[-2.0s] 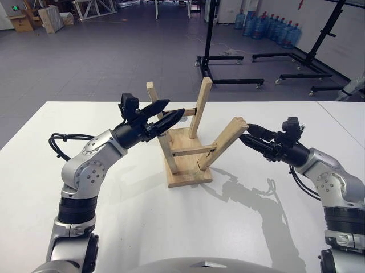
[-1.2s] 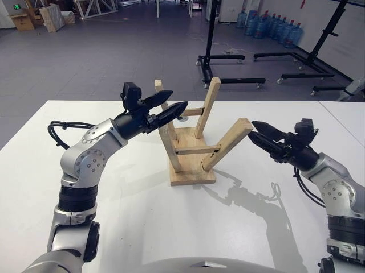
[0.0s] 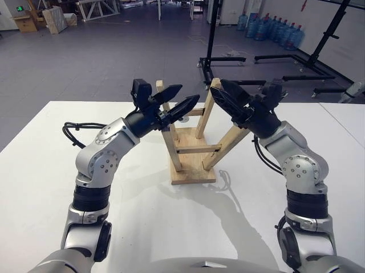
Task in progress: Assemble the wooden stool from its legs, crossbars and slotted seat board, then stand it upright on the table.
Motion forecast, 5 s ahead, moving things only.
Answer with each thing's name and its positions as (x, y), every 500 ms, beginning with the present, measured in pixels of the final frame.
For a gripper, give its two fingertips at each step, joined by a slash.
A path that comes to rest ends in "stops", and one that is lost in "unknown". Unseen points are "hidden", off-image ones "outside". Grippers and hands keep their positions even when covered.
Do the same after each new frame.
wooden stool: (197, 139) (196, 139) (188, 146) (182, 152) (183, 153) (184, 153) (185, 154) (186, 157) (192, 163) (201, 194) (194, 182)
left gripper: (182, 85)/(200, 95) (169, 88)/(188, 103) (149, 93)/(168, 104) (132, 106)/(150, 117) (133, 149)/(146, 168) (146, 162)/(161, 180) (155, 172)/(171, 189) (159, 177)/(167, 188) (163, 181)/(169, 189) (168, 195)/(175, 197) (154, 166)/(161, 171)
right gripper: (220, 80)/(210, 87) (241, 88)/(226, 97) (229, 138)/(222, 153) (219, 174)/(218, 192) (221, 154)/(215, 171) (219, 158)/(212, 176) (217, 163)/(209, 182) (213, 170)/(206, 185) (216, 177)/(211, 188) (224, 202)/(226, 205) (231, 170)/(224, 176)

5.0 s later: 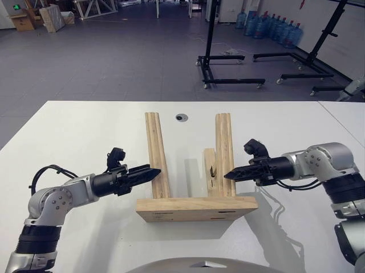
wooden stool: (194, 182) (194, 181) (193, 181) (195, 177) (197, 172) (212, 172) (229, 171) (232, 161) (222, 151) (216, 154) (209, 158)
left gripper: (154, 166)/(161, 171) (150, 180)/(154, 199) (146, 194)/(147, 226) (152, 197)/(153, 221) (159, 197)/(161, 207) (160, 184)/(165, 194) (164, 173)/(170, 178) (165, 164)/(172, 163) (158, 156)/(164, 154) (151, 152)/(157, 152) (145, 147)/(150, 150)
right gripper: (231, 170)/(224, 176) (231, 179)/(226, 194) (231, 188)/(228, 211) (230, 189)/(226, 210) (229, 189)/(224, 204) (255, 181)/(249, 191) (279, 169)/(274, 173) (282, 152)/(277, 145) (275, 144)/(270, 126) (273, 148)/(273, 128) (270, 153)/(275, 131)

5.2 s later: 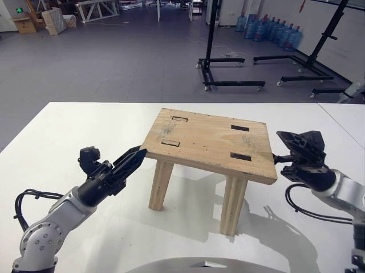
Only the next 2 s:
wooden stool: (206, 159) (202, 149) (197, 139) (195, 126) (193, 110)
left gripper: (143, 146)/(147, 150) (153, 142)/(156, 148) (163, 138)/(165, 146) (156, 115)/(167, 123) (136, 80)/(165, 87)
right gripper: (269, 155)/(277, 132) (246, 151)/(247, 137) (223, 147)/(218, 141) (217, 121)/(229, 117) (224, 80)/(266, 73)

